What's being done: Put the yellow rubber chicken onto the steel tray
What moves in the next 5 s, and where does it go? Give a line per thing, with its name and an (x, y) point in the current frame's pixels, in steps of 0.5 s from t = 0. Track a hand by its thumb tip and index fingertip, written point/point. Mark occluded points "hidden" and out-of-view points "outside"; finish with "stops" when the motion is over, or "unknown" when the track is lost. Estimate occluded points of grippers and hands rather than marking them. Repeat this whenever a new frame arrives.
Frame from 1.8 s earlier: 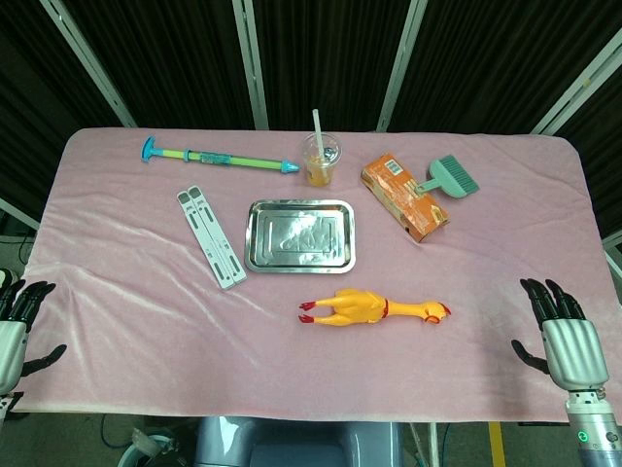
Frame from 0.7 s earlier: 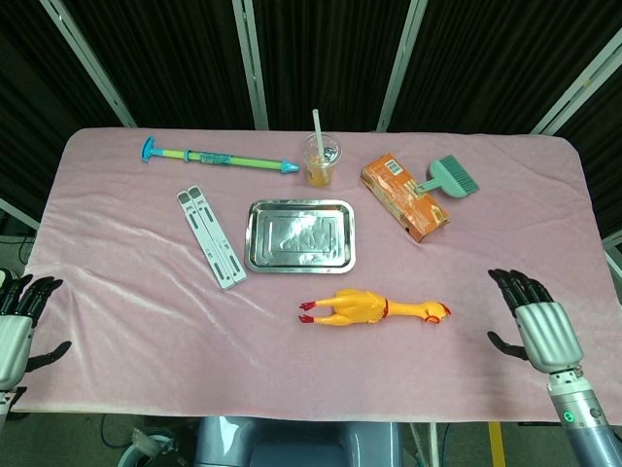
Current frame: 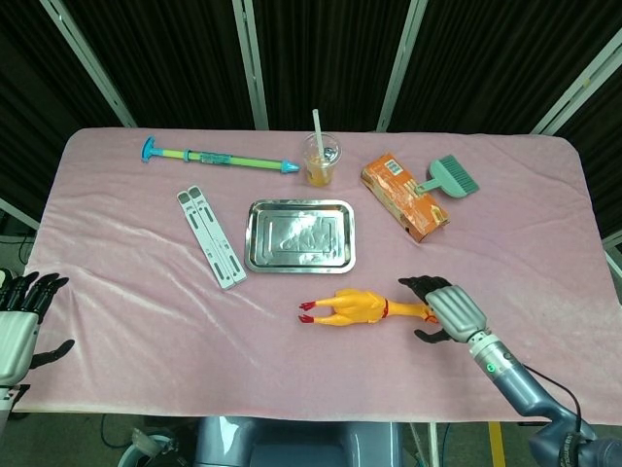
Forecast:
yellow rubber chicken: (372, 308) (372, 308) (370, 311) (370, 313) (365, 313) (348, 314) (341, 304) (337, 299) (336, 302) (337, 305) (337, 308)
left hand: (74, 341)/(68, 279) (71, 342)/(65, 281) (67, 344)/(60, 282) (73, 345)/(68, 283) (115, 334)/(121, 273) (195, 317)/(217, 258) (251, 319)/(281, 261) (289, 319)/(317, 259) (311, 318)/(332, 269) (319, 314)/(334, 281) (321, 314)/(330, 288)
right hand: (415, 332)/(399, 280) (404, 324)/(392, 290) (399, 322)/(392, 300) (397, 322)/(394, 306) (396, 325)/(394, 309) (382, 326)/(379, 309) (374, 315)/(372, 299) stops

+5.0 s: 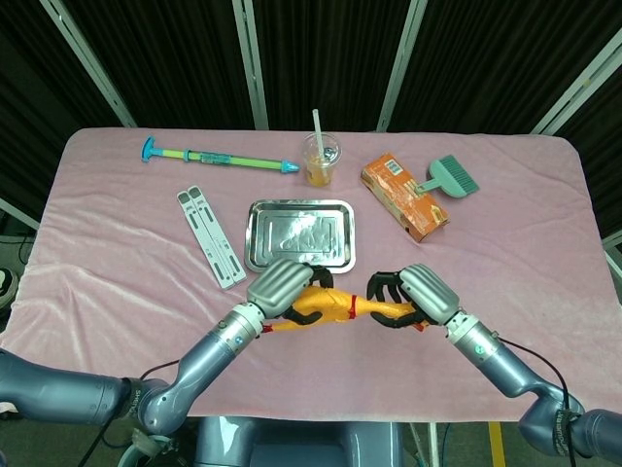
yellow rubber chicken: (337, 308) (337, 305) (337, 305) (340, 306) (340, 305) (351, 297) (336, 270) (321, 246) (307, 235) (306, 233) (309, 238)
left hand: (321, 314)/(330, 288) (318, 317)/(335, 275) (319, 316)/(336, 275) (323, 313)/(334, 284) (319, 320)/(340, 251) (305, 309)/(327, 236) (247, 307)/(259, 230) (199, 304)/(203, 225) (192, 301)/(192, 223) (190, 299)/(189, 222) (188, 297)/(186, 220)
right hand: (371, 313)/(369, 298) (371, 314)/(370, 299) (371, 315)/(370, 300) (372, 315)/(371, 301) (374, 314)/(374, 301) (382, 308)/(382, 295) (367, 281)/(368, 269) (351, 256)/(354, 246) (335, 245)/(337, 234) (331, 242)/(333, 224) (340, 247)/(340, 200)

